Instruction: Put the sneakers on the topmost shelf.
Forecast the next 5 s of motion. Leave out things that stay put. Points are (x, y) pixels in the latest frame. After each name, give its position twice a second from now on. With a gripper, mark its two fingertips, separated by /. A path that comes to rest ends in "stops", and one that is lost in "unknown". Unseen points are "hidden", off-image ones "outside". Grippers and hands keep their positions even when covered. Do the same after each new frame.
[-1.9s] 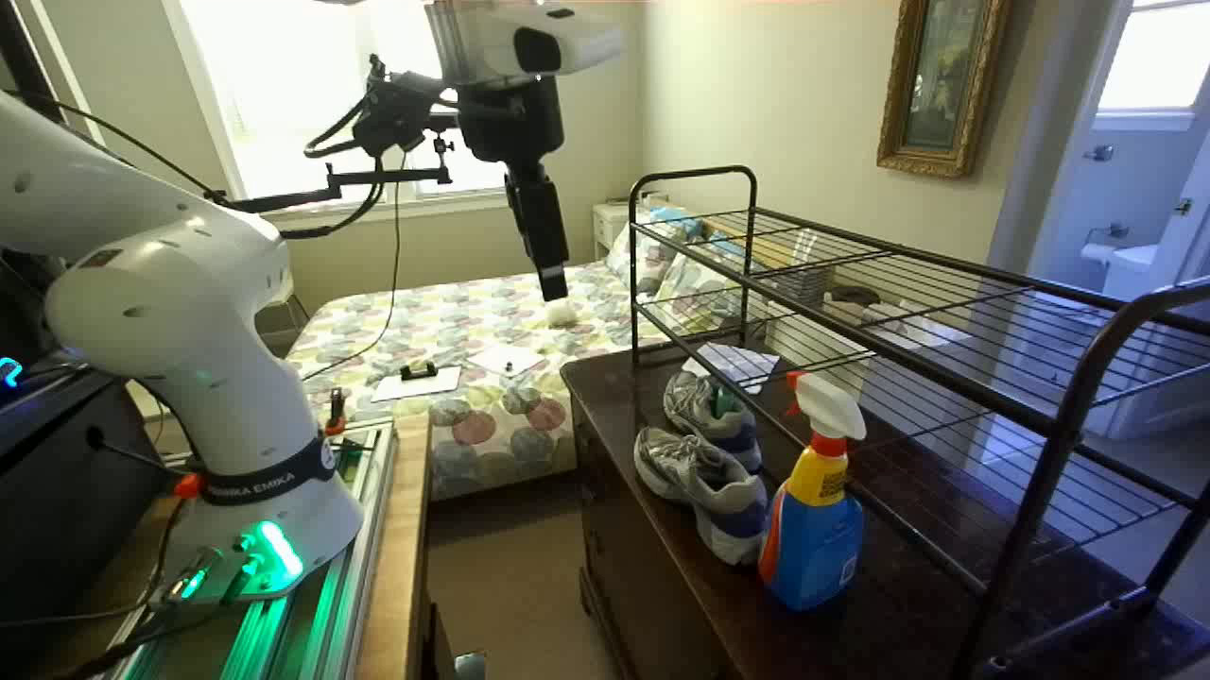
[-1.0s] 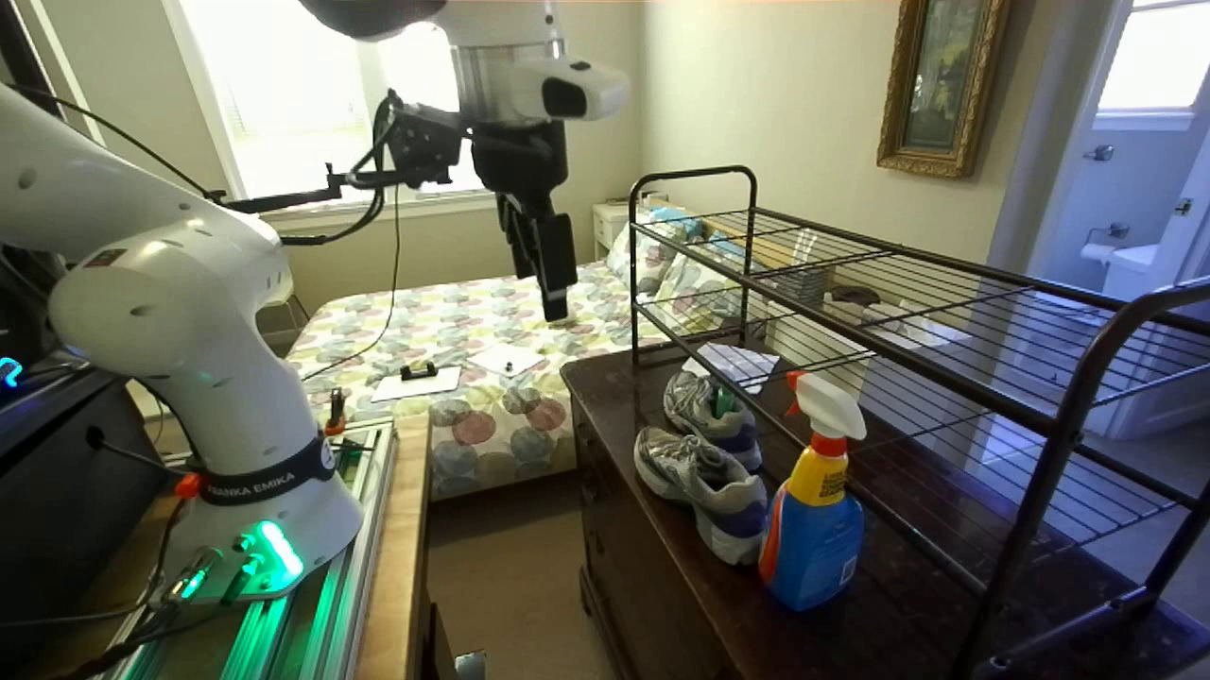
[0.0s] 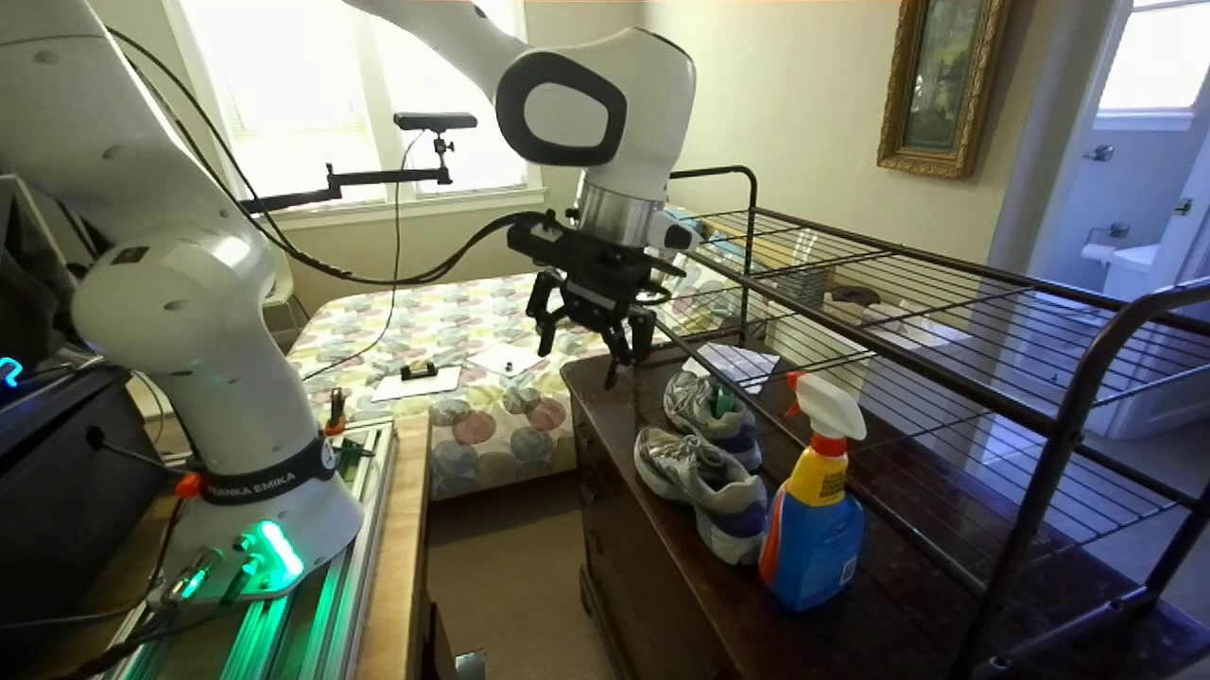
grey and blue sneaker: (701, 493) (701, 493) (701, 493) (701, 493) (701, 493) (701, 493) (702, 494) (704, 497) (690, 493) (653, 479) (616, 465)
gripper: (608, 388)/(548, 358) (611, 393)/(546, 367) (613, 413)/(545, 397) (630, 415)/(564, 407) (664, 432)/(598, 434) (685, 465)/(620, 468) (713, 465)/(649, 469) (718, 498)/(660, 497) (709, 512)/(684, 512) (651, 514)/(643, 513) (564, 493)/(557, 492)

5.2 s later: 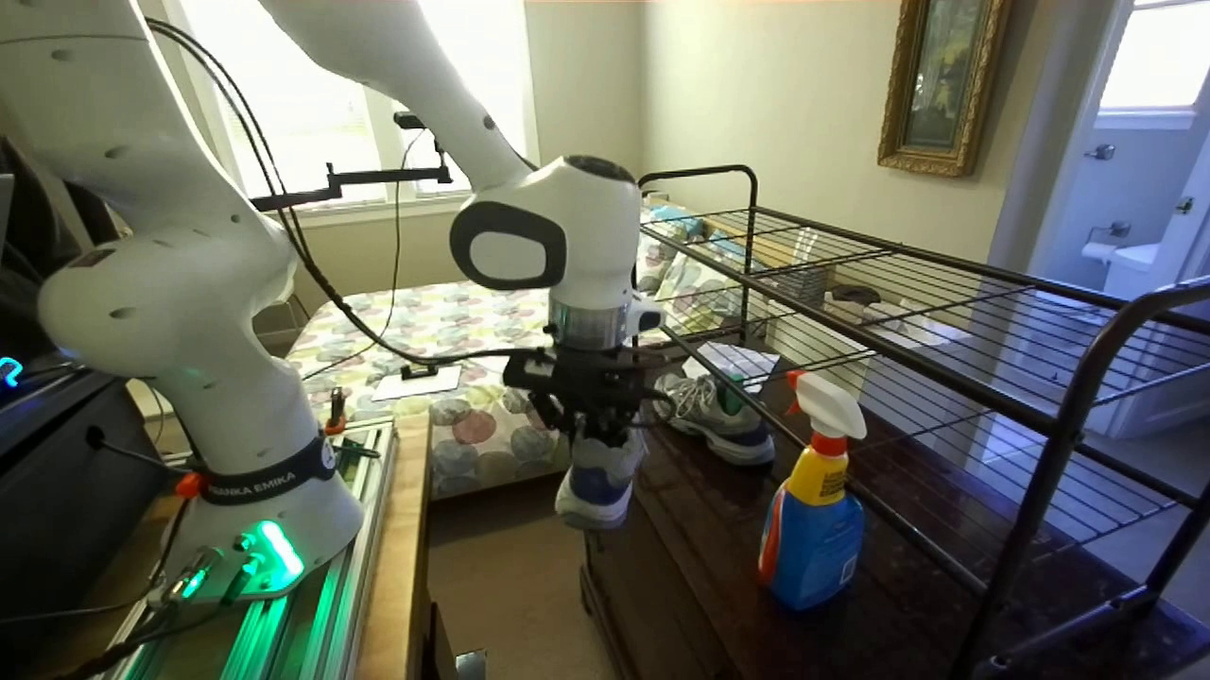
grey and blue sneaker: (601, 459) (634, 377) (635, 334) (717, 271) (732, 212) (734, 208) (774, 212) (816, 218) (851, 201) (891, 188) (904, 206)
gripper: (584, 458)/(576, 456) (613, 352)/(605, 351) (608, 333)/(600, 332) (681, 273)/(673, 276) (695, 214)/(686, 217) (703, 213)/(694, 215) (739, 212)/(732, 214) (779, 227)/(773, 228) (814, 185)/(809, 184) (850, 185)/(845, 185) (862, 199)/(857, 199)

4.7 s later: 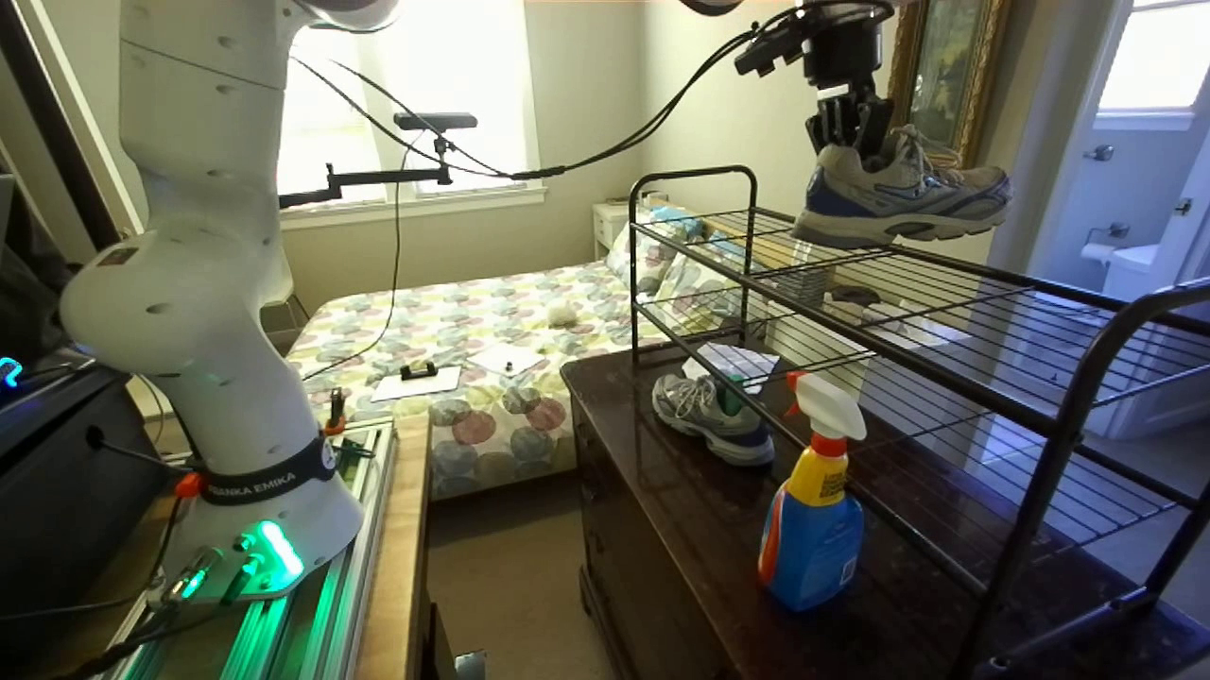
grey and blue sneaker: (898, 195) (908, 212) (904, 235) (890, 253) stops
gripper: (855, 193)/(850, 193) (867, 202)/(861, 203) (860, 232)/(855, 232) (847, 251)/(840, 251) (862, 229)/(832, 229) (888, 121)/(838, 147) (872, 18)/(821, 72) (793, 68)/(733, 108) (749, 207)/(678, 218) (746, 219)/(674, 229) (683, 336)/(612, 332)

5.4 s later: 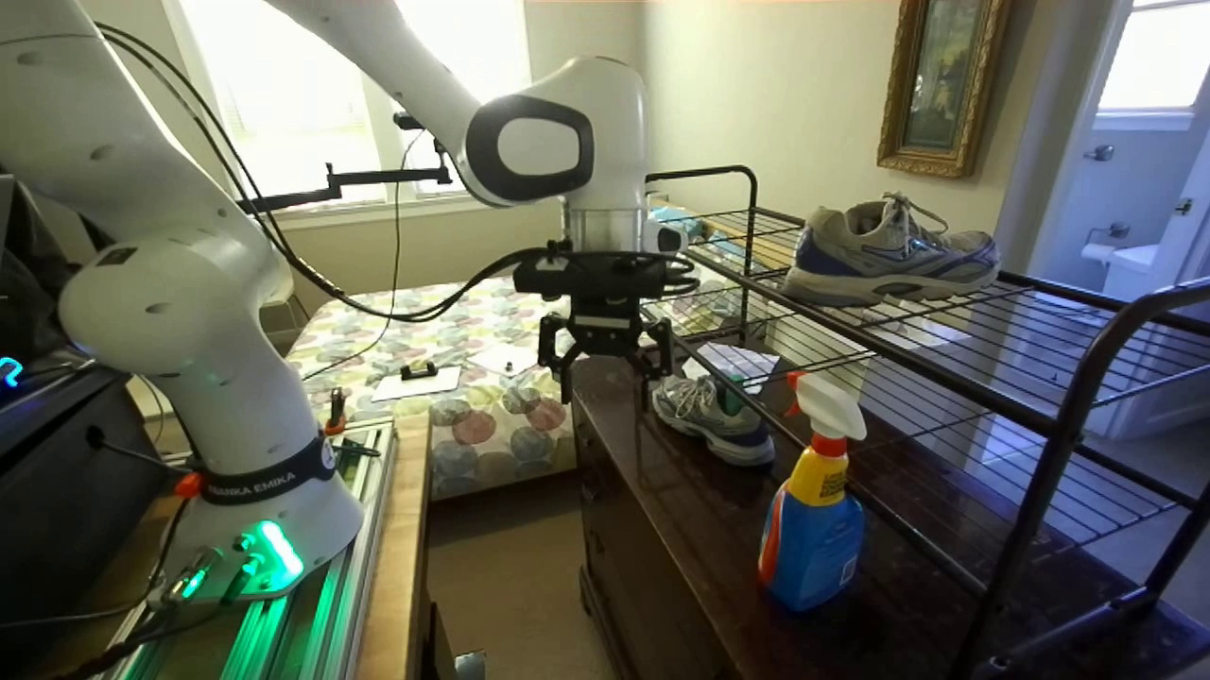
gripper: (645, 409)/(572, 402) (619, 417)/(550, 412) (632, 406)/(570, 418) (642, 405)/(586, 424) (655, 393)/(603, 416) (653, 388)/(607, 416) (686, 402)/(641, 435) (692, 400)/(652, 434) (699, 400)/(659, 433) (719, 394)/(680, 430) (720, 402)/(681, 438)

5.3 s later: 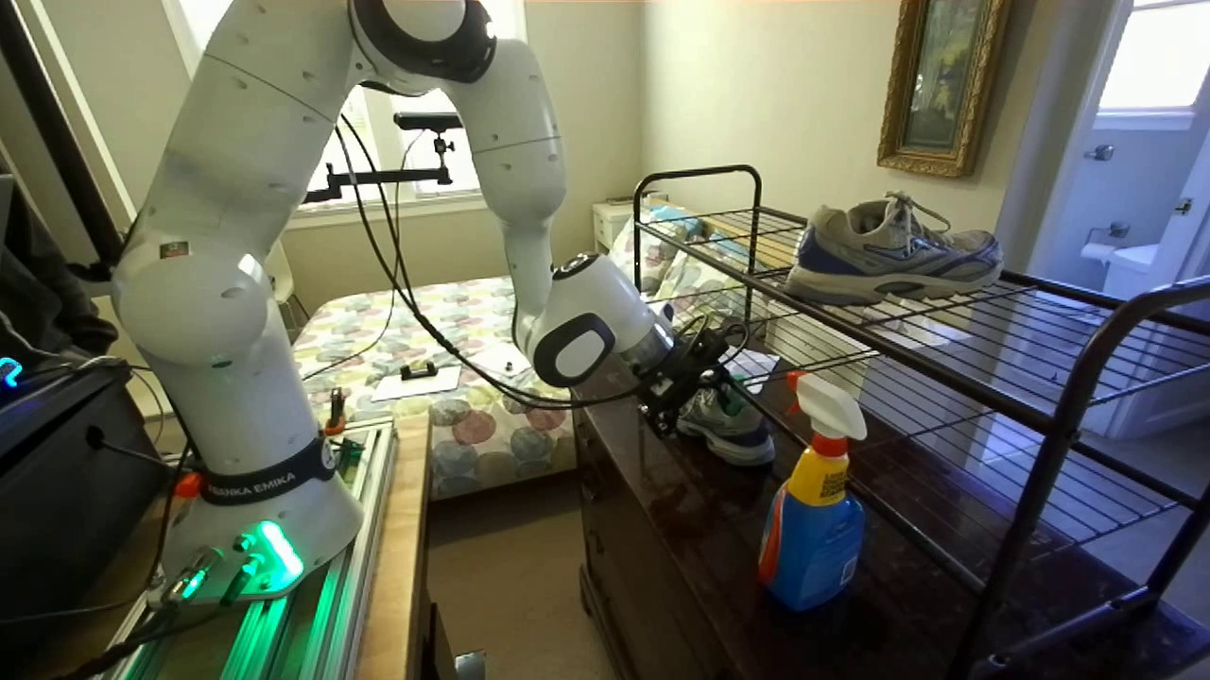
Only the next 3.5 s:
grey and blue sneaker with green insert: (715, 419) (715, 419) (715, 419) (718, 419) (714, 429) (668, 464) (651, 443) (658, 391)
gripper: (723, 402)/(686, 438) (730, 399)/(694, 435) (731, 399)/(710, 420) (724, 412)/(718, 417) (713, 421)/(708, 425) (653, 455)/(647, 458) (647, 425)/(641, 428) (652, 360)/(647, 364)

